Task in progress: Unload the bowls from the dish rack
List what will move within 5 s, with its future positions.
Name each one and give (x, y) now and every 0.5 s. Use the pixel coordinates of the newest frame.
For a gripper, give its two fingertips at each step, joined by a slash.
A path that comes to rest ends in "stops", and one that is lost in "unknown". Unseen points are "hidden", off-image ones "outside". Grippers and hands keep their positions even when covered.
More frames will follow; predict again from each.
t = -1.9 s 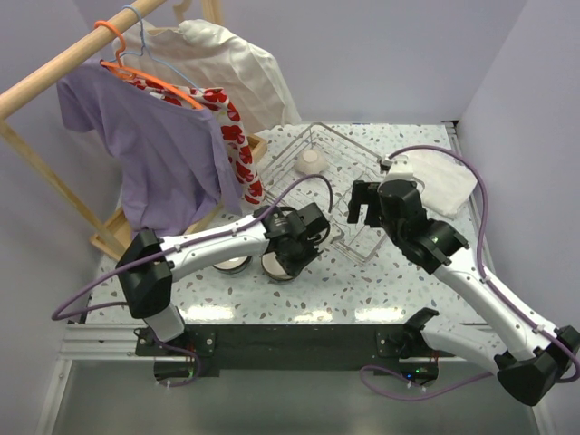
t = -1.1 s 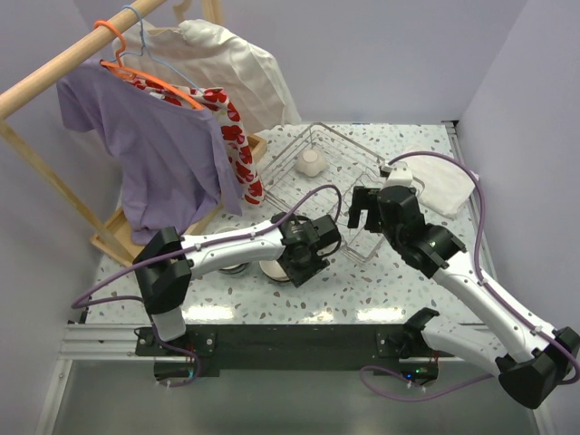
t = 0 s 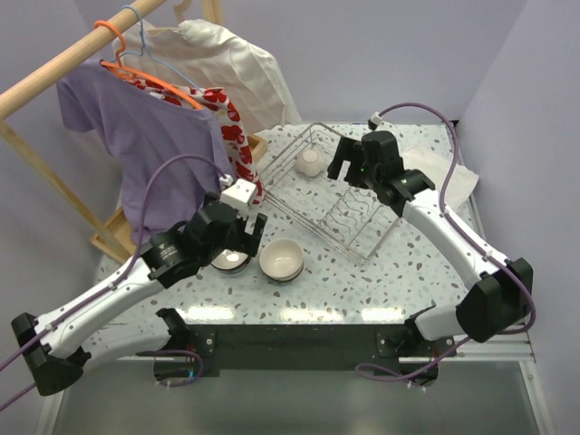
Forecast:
small flower-shaped patterned bowl: (311, 162) (311, 162) (311, 162) (311, 162) (310, 161) (310, 157) (315, 156) (325, 166) (334, 185) (331, 199) (323, 202)
robot's left gripper: (228, 218)/(260, 233) (187, 226)/(222, 231) (189, 221)/(224, 227) (190, 219)/(225, 225) (191, 218)/(225, 224) (190, 218)/(225, 224) (191, 218)/(225, 224) (204, 219)/(237, 229) (218, 217)/(249, 232) (272, 215)/(296, 242) (293, 202)/(315, 229)
robot's right gripper: (329, 168)/(360, 175) (319, 159)/(341, 176) (314, 154)/(330, 174) (312, 153)/(325, 173) (312, 154)/(320, 170) (313, 153)/(319, 164) (318, 146)/(327, 156) (327, 159)/(339, 165) (335, 178)/(349, 180) (332, 191)/(345, 194) (325, 193)/(337, 198)

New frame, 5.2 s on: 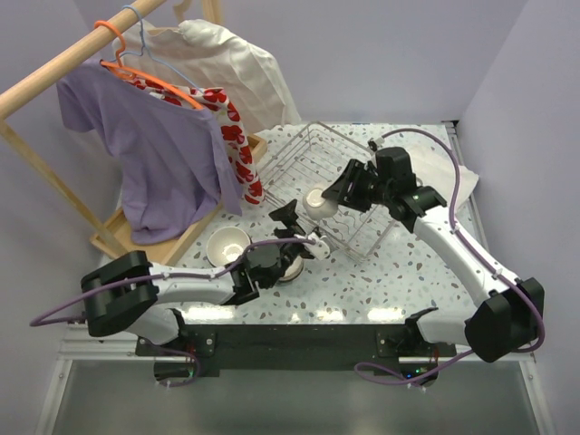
small flower-shaped patterned bowl: (320, 203) (320, 200) (319, 200) (316, 199) (310, 195) (308, 195) (307, 202) (306, 201) (307, 201) (309, 196) (316, 199)
robot's left gripper: (297, 200)/(318, 225) (308, 195)/(325, 216) (312, 197)/(320, 208) (306, 199)/(316, 208) (296, 194)/(308, 204) (303, 194)/(303, 194) (299, 195)/(300, 195) (281, 189)/(295, 194) (225, 199)/(253, 208) (202, 212)/(231, 218) (200, 210)/(229, 216)
robot's right gripper: (324, 195)/(335, 200) (323, 192)/(334, 198) (323, 192)/(333, 198) (320, 188)/(337, 198) (329, 180)/(351, 190) (343, 169)/(368, 178) (338, 187)/(363, 191) (324, 185)/(341, 183) (313, 192)/(323, 189) (316, 190)/(316, 190) (334, 173)/(334, 172)

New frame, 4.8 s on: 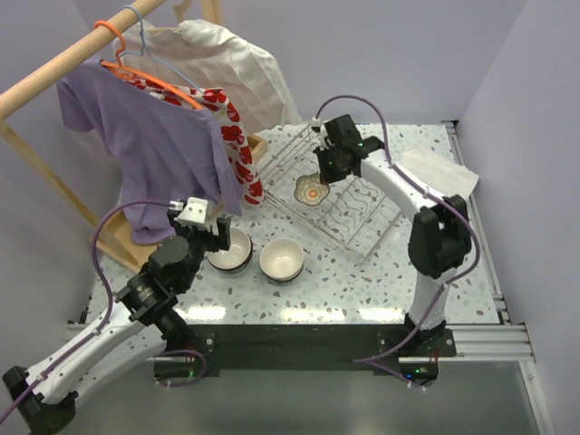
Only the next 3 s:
small flower-shaped patterned bowl: (312, 189) (322, 216) (327, 276) (326, 284) stops
robot's left gripper: (200, 211)/(229, 217) (199, 210)/(229, 216) (197, 209)/(228, 215) (197, 209)/(227, 215) (194, 209)/(227, 214) (189, 209)/(225, 215) (160, 211)/(199, 213)
robot's right gripper: (323, 181)/(323, 180) (333, 207)/(333, 207) (336, 264)/(336, 264) (332, 273)/(332, 273) (324, 269)/(344, 260) (330, 218)/(363, 209) (413, 188)/(452, 198)

